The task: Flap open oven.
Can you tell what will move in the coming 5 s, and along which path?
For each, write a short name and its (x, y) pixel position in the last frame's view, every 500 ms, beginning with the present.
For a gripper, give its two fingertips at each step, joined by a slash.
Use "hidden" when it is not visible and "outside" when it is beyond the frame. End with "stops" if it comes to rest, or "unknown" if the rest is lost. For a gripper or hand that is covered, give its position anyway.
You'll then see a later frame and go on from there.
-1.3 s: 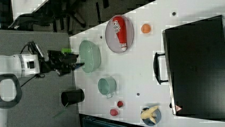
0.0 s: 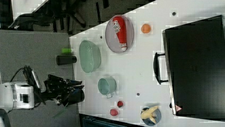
oven door with black handle: (166, 69) (166, 69) (166, 69) (166, 69) (166, 69) (166, 69) (165, 69) (163, 68) (162, 67) (160, 67) (160, 67)
robot gripper: (84, 86)/(82, 82) (105, 87)/(102, 84) (129, 82)/(126, 80) (156, 72)/(154, 72) (160, 70)/(157, 70) (161, 69)/(159, 69) (162, 69)/(159, 70) (159, 70)/(156, 70) (156, 70)/(154, 70) (152, 71)/(150, 71) (129, 68)/(128, 66)

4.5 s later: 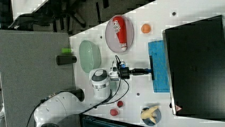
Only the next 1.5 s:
robot gripper: (153, 71)/(151, 71) (130, 68)/(128, 66) (108, 65)/(106, 62) (88, 62)/(86, 58)

